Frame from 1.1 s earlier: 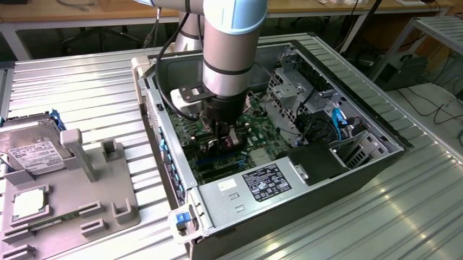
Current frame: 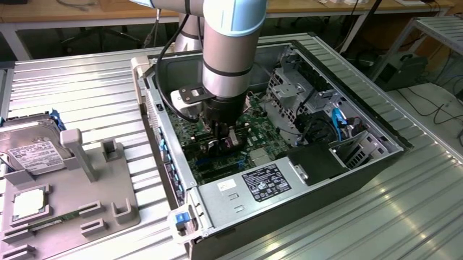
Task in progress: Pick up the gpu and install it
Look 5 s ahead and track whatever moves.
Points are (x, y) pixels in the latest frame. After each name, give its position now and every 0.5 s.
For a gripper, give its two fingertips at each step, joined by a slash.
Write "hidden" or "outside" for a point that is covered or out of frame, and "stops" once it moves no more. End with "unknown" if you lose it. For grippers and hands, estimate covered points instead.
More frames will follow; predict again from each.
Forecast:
gripper: (216, 146)/(219, 153) (216, 146)/(219, 153) (216, 146)/(219, 153) (215, 144)/(220, 153) (216, 140)/(220, 149) (216, 137)/(221, 146) (216, 135)/(221, 144) (216, 133)/(221, 142) (216, 131)/(221, 140) (217, 133)/(220, 138) (219, 135)/(219, 135)

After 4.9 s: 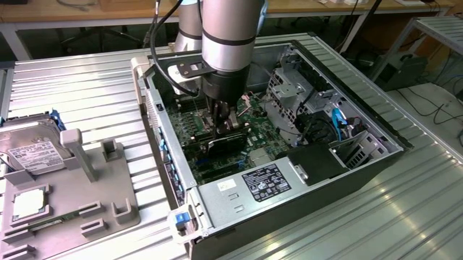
gripper: (219, 135)/(219, 135) (219, 135)/(219, 136) (219, 135)/(219, 135) (217, 136)/(217, 136) (210, 138)/(210, 138) (206, 139)/(206, 139) (205, 137)/(205, 137) (200, 136)/(200, 136) (192, 137)/(192, 138) (189, 137)/(189, 138) (188, 136)/(188, 136)

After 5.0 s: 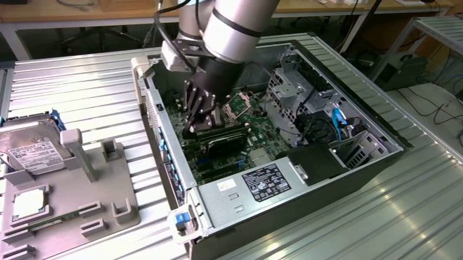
gripper: (188, 136)/(188, 136) (187, 134)/(187, 135) (188, 135)/(188, 135) (185, 133)/(185, 133) (180, 134)/(180, 134) (177, 134)/(177, 135) (177, 134)/(177, 135) (178, 135)/(178, 136) (178, 136)/(178, 137) stops

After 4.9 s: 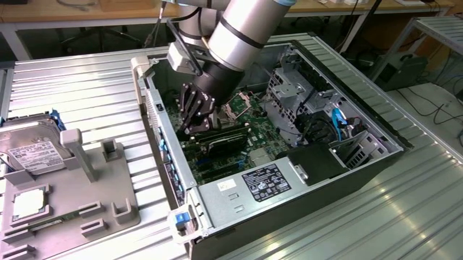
gripper: (181, 138)/(181, 138) (181, 141)/(182, 141) (181, 142)/(181, 142) (181, 142)/(181, 143) (180, 144)/(180, 144) (180, 145)/(180, 145) (184, 146)/(184, 146) (188, 145)/(189, 146) (189, 146)/(189, 146) (190, 144)/(190, 145) (190, 141)/(190, 141)

